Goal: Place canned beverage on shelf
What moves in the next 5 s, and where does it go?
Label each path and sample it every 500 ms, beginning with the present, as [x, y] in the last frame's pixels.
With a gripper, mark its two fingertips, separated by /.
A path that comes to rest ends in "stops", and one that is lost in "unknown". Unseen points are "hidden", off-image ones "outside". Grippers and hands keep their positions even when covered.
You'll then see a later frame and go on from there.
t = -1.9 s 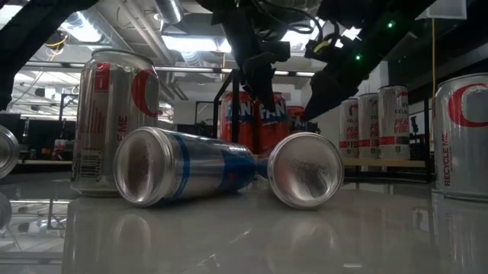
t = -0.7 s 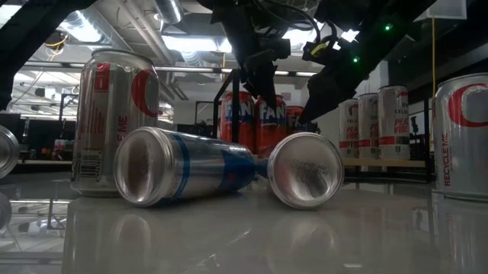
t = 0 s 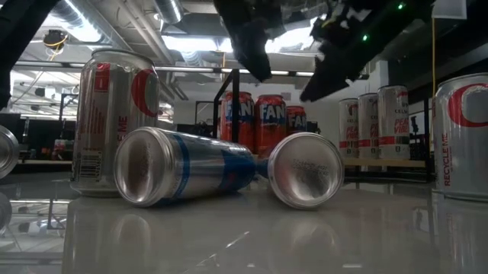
silver Diet Coke can: [469, 137] [469, 137] [469, 137] [469, 137] [469, 137] [469, 137] [469, 137] [469, 137] [469, 137] [462, 134] [407, 116]
robot's left gripper: [263, 79]/[268, 76] [227, 34]/[229, 22] [205, 15]/outside [206, 22]/outside [213, 5]/outside stops
robot's right gripper: [301, 101]/[310, 101] [308, 45]/[311, 69] outside outside outside outside/[448, 70] outside/[451, 80] outside/[450, 99] outside/[459, 117] outside/[458, 118] [403, 85]/[393, 97]

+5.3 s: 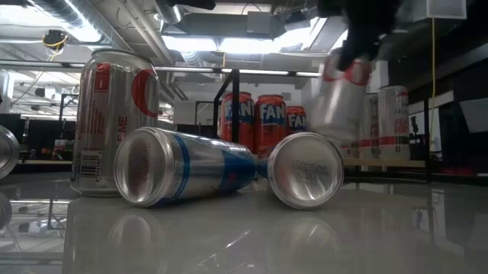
silver Diet Coke can: [341, 97] [294, 95] [282, 109] [276, 117] [281, 113] [286, 114] [287, 120] stops
robot's left gripper: [215, 7]/outside [211, 11]/outside [191, 27]/[195, 22] [191, 28]/[195, 22] [191, 28]/[195, 22] [191, 28]/[195, 22] [192, 29]/[194, 20] [192, 29]/[194, 20] [192, 29]/[194, 20] [182, 30]/outside [149, 17]/outside
robot's right gripper: [340, 71]/[340, 85] [293, 71]/[302, 84] [276, 88]/[286, 99] [274, 98]/[285, 107] [282, 99]/[291, 107] [284, 102]/[294, 108] [283, 102]/[294, 108] [283, 102]/[295, 109] [291, 81]/[302, 90] [295, 62]/[305, 73] [295, 62]/[305, 74]

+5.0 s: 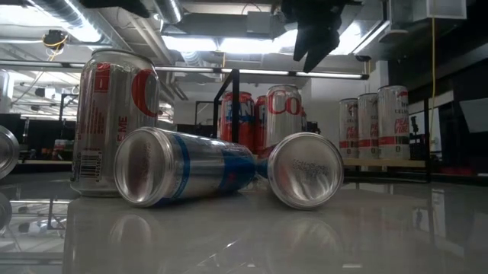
red and black Coca-Cola can: hidden hidden hidden hidden hidden hidden [6, 92] [28, 109] [53, 107] [64, 107] [66, 107]
robot's left gripper: [149, 17]/outside outside outside outside outside outside outside outside/[22, 47] [63, 103]/[50, 67] [88, 96]/[27, 66] [91, 94]/[29, 65]
robot's right gripper: [295, 62]/[305, 74] [299, 63]/[307, 74] [307, 49]/[310, 64] [315, 34]/[312, 52] stops

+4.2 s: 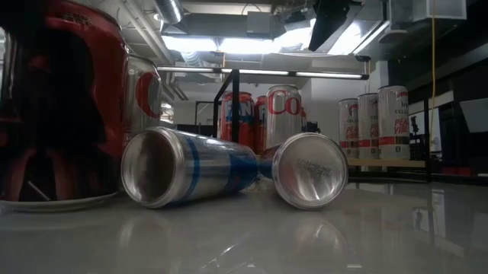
robot's left gripper: [72, 102]/[35, 71] [96, 94]/[37, 67] [91, 94]/[29, 64] [91, 97]/[30, 56] outside outside outside [17, 24]/outside [37, 65]/[133, 37] [20, 90]/[118, 65] [22, 91]/[119, 66]

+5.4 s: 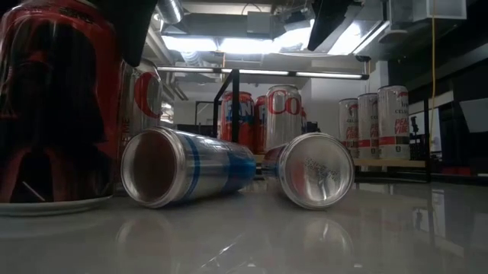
red and black Coca-Cola can: [56, 107] [56, 107] [37, 108] [7, 97] [4, 99] [6, 102] [9, 104] [11, 103] [7, 99] [2, 95] [2, 95]
robot's left gripper: [38, 94]/[131, 69] [43, 90]/[118, 72] [49, 91]/[43, 46] [5, 87]/outside [18, 94]/outside [26, 99]/outside [47, 102]/outside [55, 103]/outside [13, 79]/outside outside outside

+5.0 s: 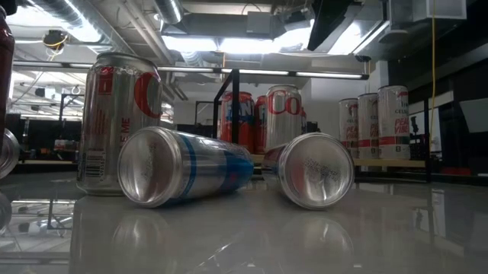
red and black Coca-Cola can: [2, 95] [2, 95] [2, 34] [207, 10] [307, 38] [349, 78] [331, 109] [314, 127] [311, 133] [309, 138] [309, 138]
blue and silver Red Bull can: [184, 167] [184, 167] [184, 167] [184, 167] [184, 167] [184, 167] [184, 167] [177, 167] [168, 166] stops
blue and silver Red Bull can: [310, 170] [310, 170] [310, 170] [310, 170] [310, 170] [310, 170] [310, 170] [300, 170] [286, 170] stops
robot's left gripper: outside outside outside outside [272, 35]/[294, 2] [323, 65]/[347, 33] [299, 103]/[323, 84] [292, 113]/[318, 95] [293, 113]/[321, 95] [292, 113]/[324, 92] [288, 97]/[318, 72]
robot's right gripper: [316, 36]/[310, 51] [321, 26]/[314, 44] [349, 17]/[341, 34] [364, 33]/[352, 47] [386, 8]/[370, 26] outside/[376, 18] stops

